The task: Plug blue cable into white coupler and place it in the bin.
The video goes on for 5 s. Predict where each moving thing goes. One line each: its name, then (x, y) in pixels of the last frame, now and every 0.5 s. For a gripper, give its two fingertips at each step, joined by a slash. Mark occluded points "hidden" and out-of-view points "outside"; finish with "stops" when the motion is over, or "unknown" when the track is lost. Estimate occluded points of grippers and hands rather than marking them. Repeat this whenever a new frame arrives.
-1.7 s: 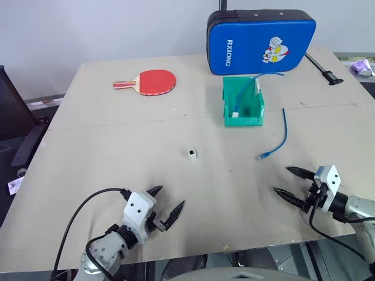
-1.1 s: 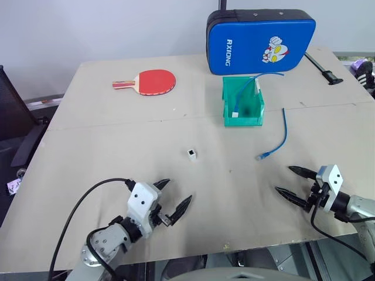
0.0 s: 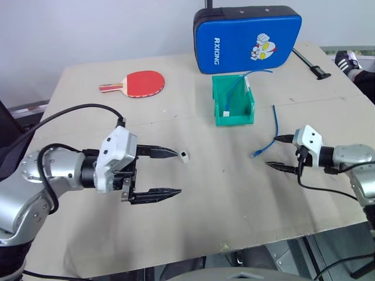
blue network cable: (271, 138) (259, 142) (247, 147) (239, 150) (238, 150) (239, 148) (241, 147) (242, 148) (242, 148) (242, 148) (245, 148)
white coupler: (184, 156) (183, 157) (181, 157) (181, 157) (182, 157) hidden hidden hidden (177, 163) stops
left gripper: (179, 155)/(182, 190) (178, 154)/(181, 190) (176, 154)/(180, 190) (178, 155)/(182, 190) (190, 155)/(194, 187) (206, 154)/(209, 181) (206, 157)/(209, 175) (209, 158)/(211, 164) (215, 154)/(217, 163) (215, 156)/(217, 162) (220, 157)/(222, 161)
right gripper: (273, 138)/(265, 163) (254, 146)/(249, 163) (234, 154)/(233, 163) (222, 154)/(225, 165) (226, 146)/(227, 169) (249, 155)/(240, 181) (273, 172)/(259, 197) (276, 170)/(261, 196) (276, 169)/(261, 195) (275, 169)/(260, 194) (270, 169)/(255, 192)

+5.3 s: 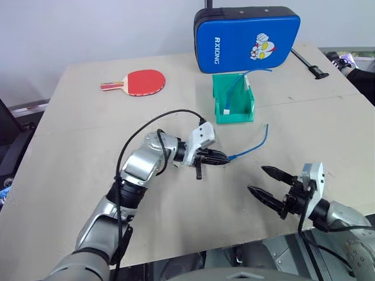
blue network cable: (250, 148) (261, 145) (270, 142) (273, 141) (277, 139) (275, 140) (276, 143) (276, 143) (274, 142) (273, 144) (272, 144)
left gripper: (228, 157)/(230, 161) (238, 158)/(239, 162) (222, 157)/(227, 164) (190, 153)/(200, 166) (158, 149)/(173, 167) (164, 143)/(171, 167) (171, 150)/(178, 174) (175, 157)/(186, 173) (177, 155)/(188, 165) (178, 155)/(189, 164) (179, 153)/(187, 161)
right gripper: (261, 167)/(247, 187) (245, 152)/(239, 162) (243, 149)/(242, 153) (247, 147)/(245, 150) (250, 145)/(248, 148) (248, 146)/(246, 149) (249, 148)/(246, 152) (249, 148)/(246, 152) (247, 147)/(245, 150) stops

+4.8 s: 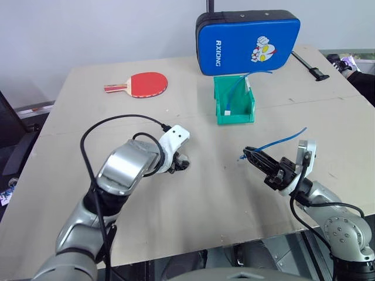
blue network cable: (272, 145) (272, 144) (274, 124) (276, 104) (275, 91) (263, 94) (256, 102) (255, 108) (251, 109) (254, 111) (257, 112)
white coupler: (182, 160) hidden hidden (224, 132) (225, 139) (224, 145) (225, 148) (224, 153) (225, 155) (228, 155) (231, 154)
left gripper: (179, 154)/(189, 163) (178, 153)/(183, 158) (198, 142)/(205, 148) (217, 131)/(227, 138) (222, 136)/(231, 144) (222, 142)/(230, 150) (222, 145)/(230, 154) (221, 149)/(230, 158) (223, 152)/(230, 161) (226, 151)/(233, 160) (229, 151)/(236, 160)
right gripper: (246, 147)/(243, 150) (244, 147)/(241, 150) (244, 130)/(241, 135) (244, 114)/(241, 119) (240, 113)/(238, 120) (229, 124)/(228, 131) (224, 133)/(223, 140) (225, 138)/(225, 145) (222, 143)/(223, 150) (225, 143)/(226, 149) (228, 142)/(229, 148)

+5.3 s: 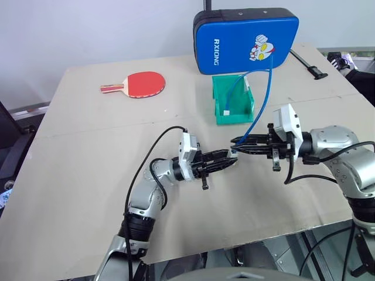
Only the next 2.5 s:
blue network cable: (258, 112) (257, 119) (253, 124) (255, 109) (254, 88) (252, 75)
white coupler: (233, 154) (233, 160) (231, 165) (228, 147) (228, 123) (230, 107)
left gripper: (230, 150)/(238, 159) (230, 145)/(239, 163) (228, 136)/(237, 164) (203, 128)/(216, 153) (176, 108)/(195, 127) (160, 88)/(183, 104)
right gripper: (230, 141)/(230, 148) (230, 147)/(230, 154) (227, 152)/(227, 159) (227, 133)/(227, 139) (229, 107)/(228, 111) (230, 91)/(229, 94)

